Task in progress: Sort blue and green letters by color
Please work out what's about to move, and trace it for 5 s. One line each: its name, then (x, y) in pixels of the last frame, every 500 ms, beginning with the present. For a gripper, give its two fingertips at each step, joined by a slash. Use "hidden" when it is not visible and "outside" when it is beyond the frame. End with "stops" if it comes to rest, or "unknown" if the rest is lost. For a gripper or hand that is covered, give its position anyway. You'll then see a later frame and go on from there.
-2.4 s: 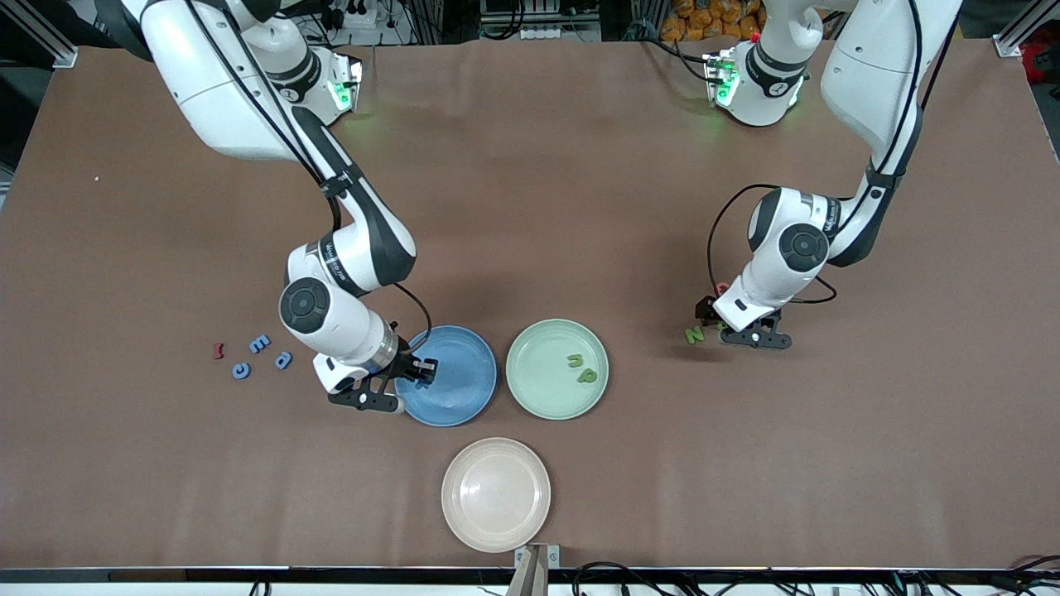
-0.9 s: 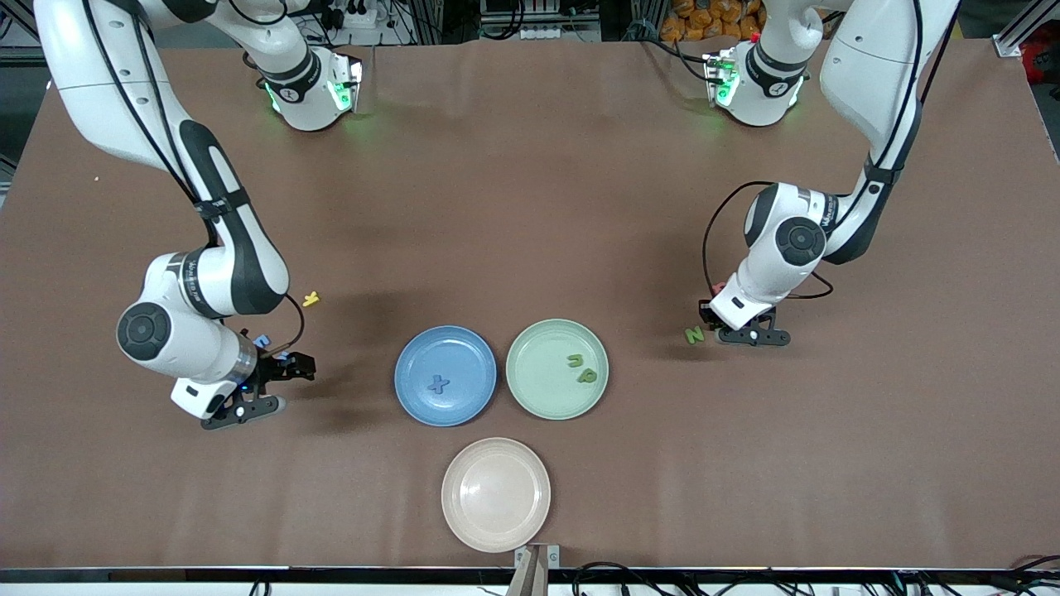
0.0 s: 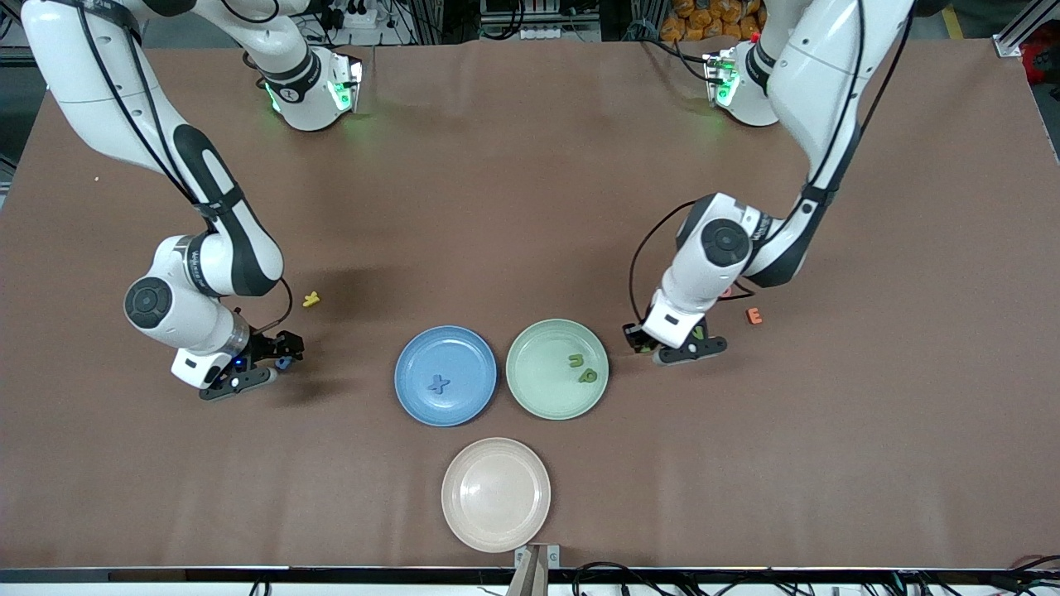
narrow blue letter g: (283, 359) (283, 359) (283, 359) hidden hidden (421, 356) stops
robot's left gripper: (636, 349)/(648, 346) (597, 355)/(608, 351) (574, 354)/(586, 349) (541, 348)/(560, 340) (562, 363)/(601, 347) (615, 371)/(657, 358) (659, 353)/(701, 342) (668, 336)/(708, 326) (675, 337)/(714, 325) stops
robot's right gripper: (257, 370)/(298, 356) (264, 366)/(300, 354) (277, 364)/(292, 359) (293, 372)/(309, 369) (335, 371)/(350, 371) (401, 367)/(417, 368) (417, 369)/(440, 371) (375, 376)/(418, 375) (294, 384)/(337, 386) (223, 378)/(263, 391) (216, 348)/(241, 381)

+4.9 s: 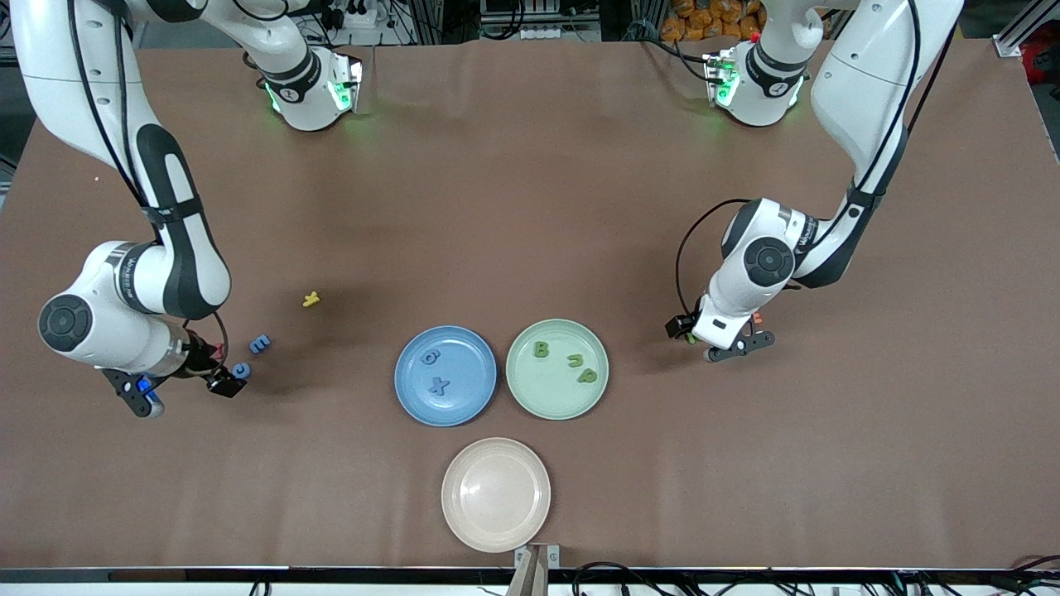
blue letter E: (260, 343) (260, 343) (260, 343) (260, 343) hidden hidden (323, 371) hidden hidden (460, 374) (460, 374)
green letter N: (694, 334) (694, 335) (697, 341) (692, 352) (658, 360) (621, 362) (596, 354) (572, 343) stops
robot's left gripper: (677, 335)/(715, 323) (686, 336)/(711, 328) (690, 341)/(704, 336) (682, 355)/(696, 349) (647, 366)/(660, 359) (607, 366)/(619, 359) (589, 358)/(602, 351) (563, 341)/(576, 334) (559, 343)/(581, 330) (562, 353)/(598, 332) (606, 369)/(646, 350)
robot's right gripper: (214, 353)/(241, 384) (231, 337)/(249, 373) (245, 332)/(261, 366) (263, 340)/(268, 350) (275, 343)/(282, 352) (286, 355)/(298, 360) (330, 366)/(343, 366) (403, 376)/(416, 372) (430, 378)/(454, 370) (393, 396)/(437, 378) (294, 416)/(337, 393)

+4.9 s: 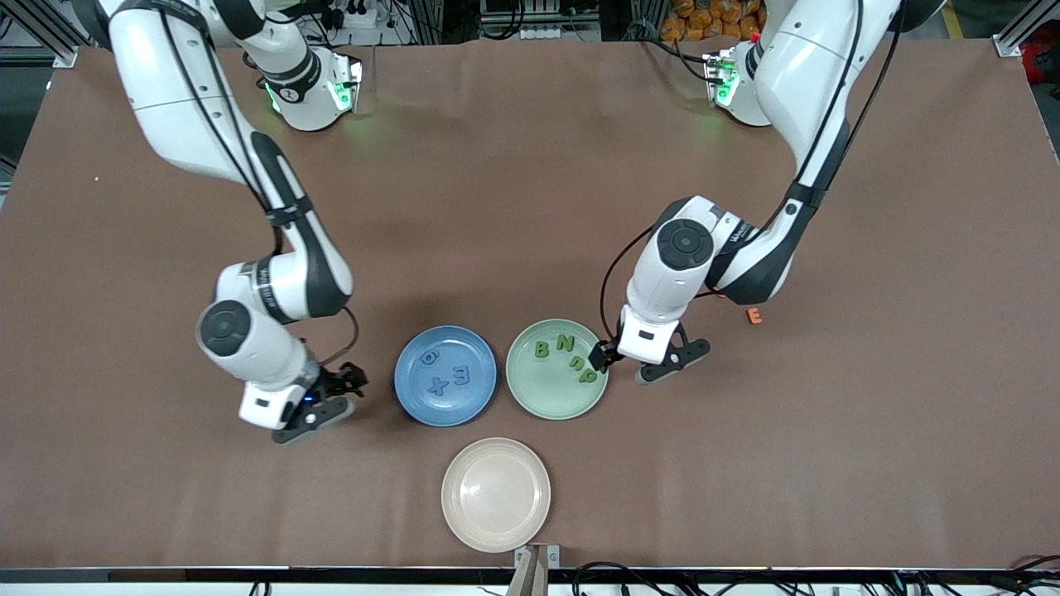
round blue letter G: hidden hidden hidden hidden (240, 369) (240, 369) (240, 369) (244, 372) (278, 381) (341, 384) (394, 378)
robot's left gripper: (603, 369)/(642, 350) (638, 366)/(682, 350) (682, 361)/(732, 348) (740, 345)/(795, 336) (769, 318)/(822, 307) (766, 290)/(817, 279) (758, 273)/(806, 262) (738, 264)/(789, 258) (757, 250)/(814, 250) (791, 227)/(855, 227) (809, 225)/(876, 225)
robot's right gripper: (312, 417)/(356, 394) (241, 401)/(282, 375) (219, 375)/(258, 350) (224, 369)/(262, 344) (223, 370)/(261, 346) (225, 372)/(263, 349) (231, 374)/(257, 359) (237, 373)/(252, 365) (264, 384)/(280, 378) (333, 386)/(349, 383) (409, 371)/(425, 370)

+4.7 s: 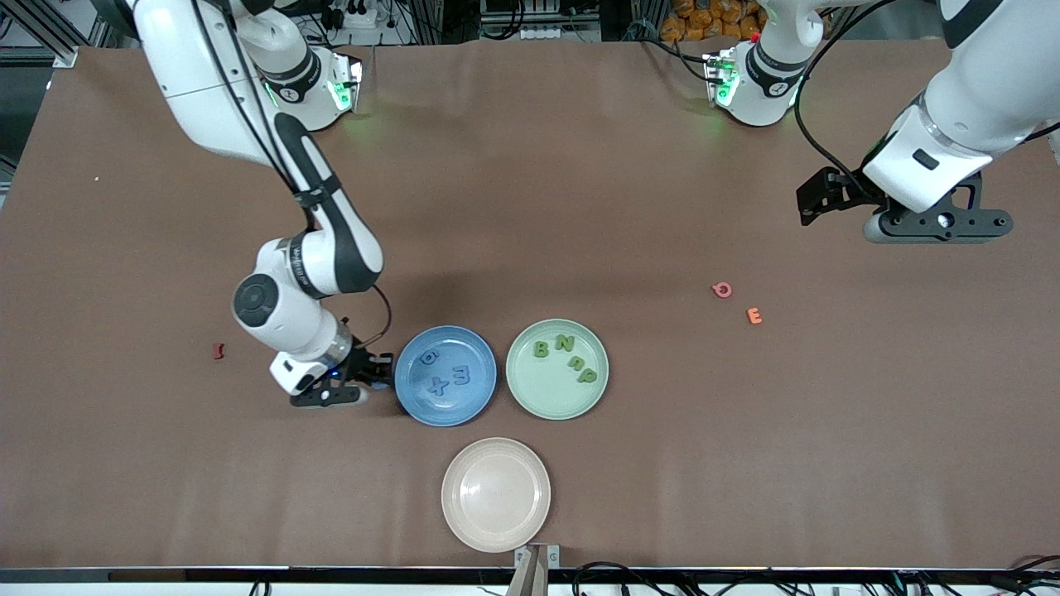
round blue letter G: (378, 382) (408, 375) (438, 368) stops
robot's left gripper: (804, 221)/(871, 221) (813, 221)/(880, 221) (824, 222)/(891, 220) (850, 219)/(921, 214) (878, 215)/(953, 214) (858, 220)/(929, 223) (853, 239)/(924, 245) (847, 239)/(918, 247) (837, 237)/(908, 246) stops
robot's right gripper: (372, 381)/(388, 380) (429, 369)/(446, 368) (403, 378)/(445, 374) (304, 408)/(348, 393) (202, 398)/(249, 381) (138, 346)/(189, 341) (77, 281)/(137, 282) (17, 233)/(88, 233) (24, 219)/(96, 218) (42, 220)/(111, 218) (37, 220)/(107, 218)

